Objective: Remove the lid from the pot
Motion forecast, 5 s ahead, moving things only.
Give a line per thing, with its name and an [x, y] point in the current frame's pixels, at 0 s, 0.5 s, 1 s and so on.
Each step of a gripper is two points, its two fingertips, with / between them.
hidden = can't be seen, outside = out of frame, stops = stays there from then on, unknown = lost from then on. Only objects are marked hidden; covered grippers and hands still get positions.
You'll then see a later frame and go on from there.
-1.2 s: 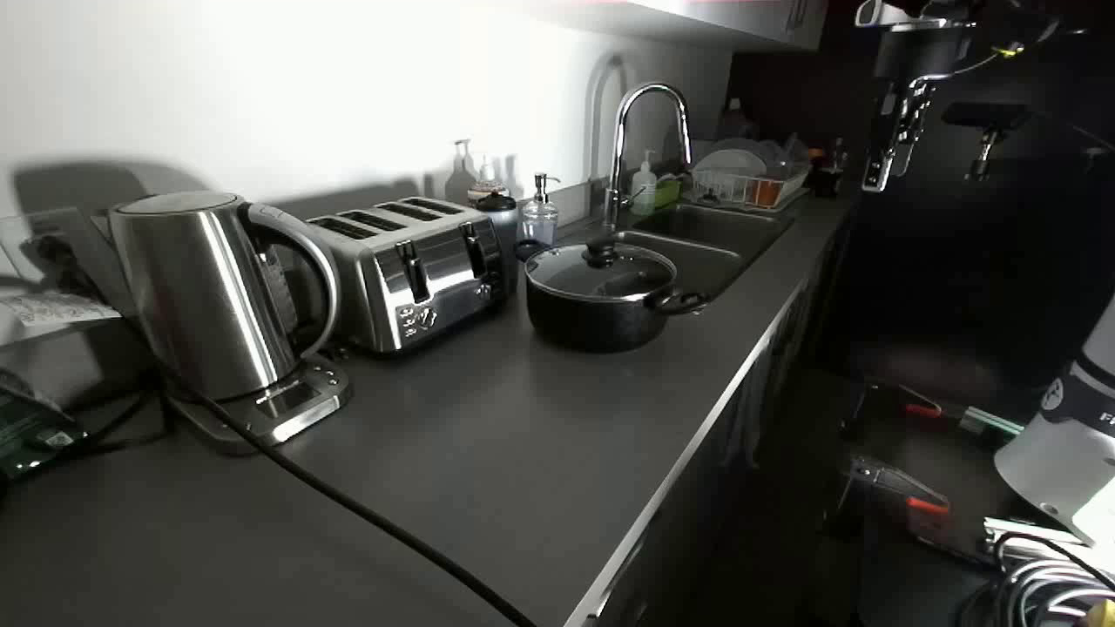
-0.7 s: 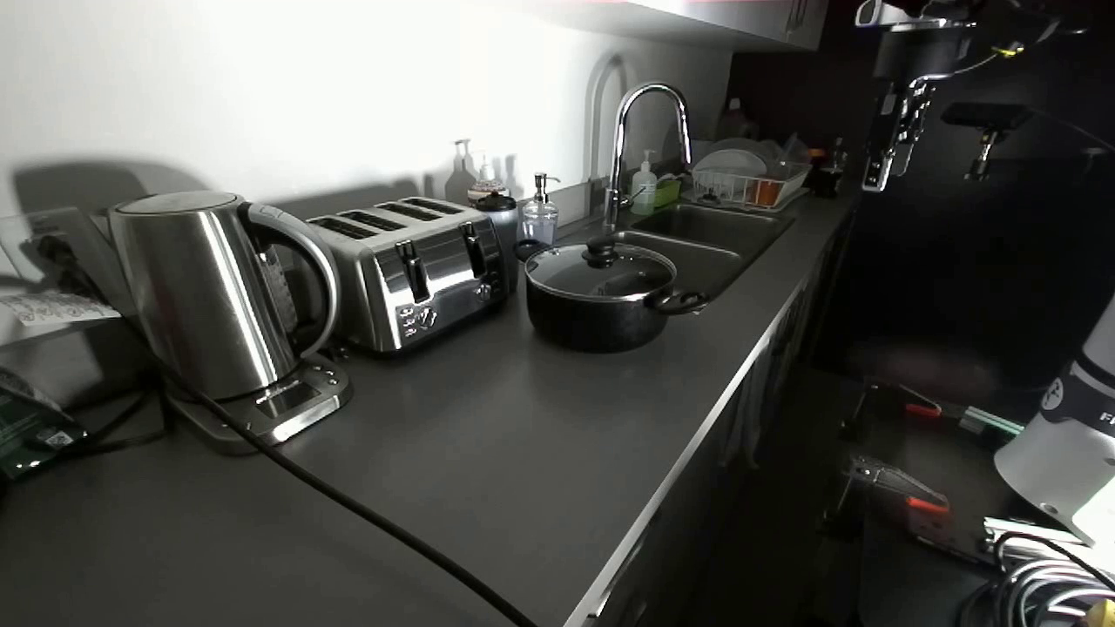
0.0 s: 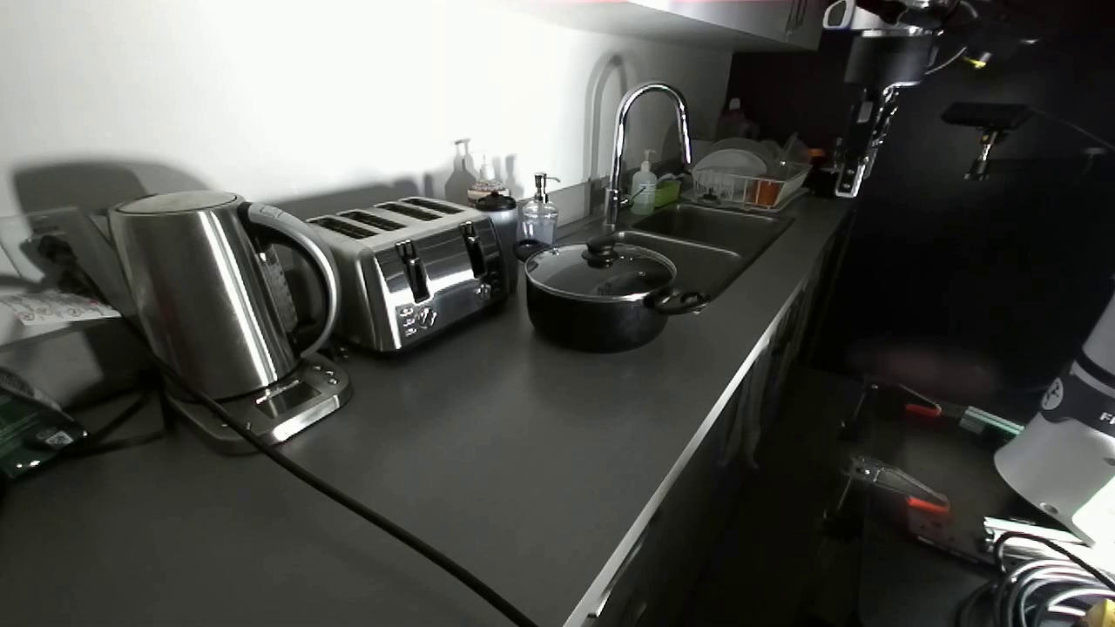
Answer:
robot gripper: [838, 192]/[850, 195] [786, 192]/[791, 198] [733, 196]/[739, 206] [683, 206]/[695, 219] [644, 217]/[662, 233] [624, 225]/[645, 241] [605, 233]/[628, 249] [597, 239]/[618, 253] [593, 244]/[609, 255] stops

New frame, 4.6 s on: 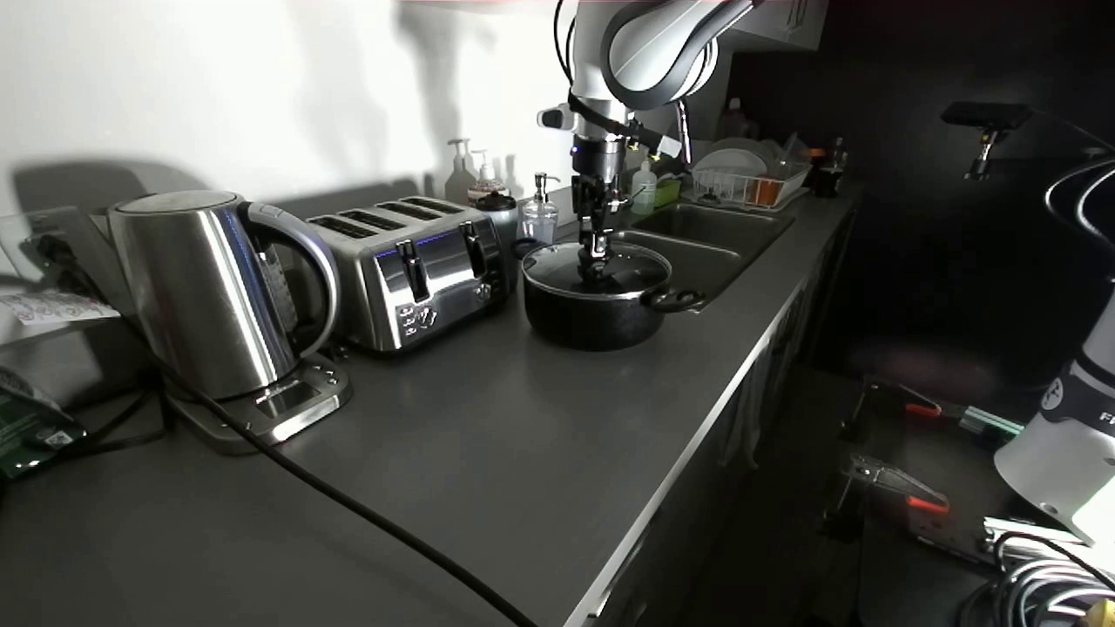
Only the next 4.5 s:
glass pot lid with black knob: [598, 268] [599, 264] [600, 260] [600, 258] [581, 284] [565, 314] [558, 356] [561, 378] [564, 399] [566, 416]
robot gripper: [589, 251]/[599, 258] [591, 246]/[602, 253] [592, 241]/[605, 248] [592, 238]/[607, 245] [566, 258]/[593, 269] [543, 282]/[580, 297] [534, 323]/[573, 342] [538, 346]/[575, 363] [543, 369]/[577, 383] [547, 387]/[578, 399]

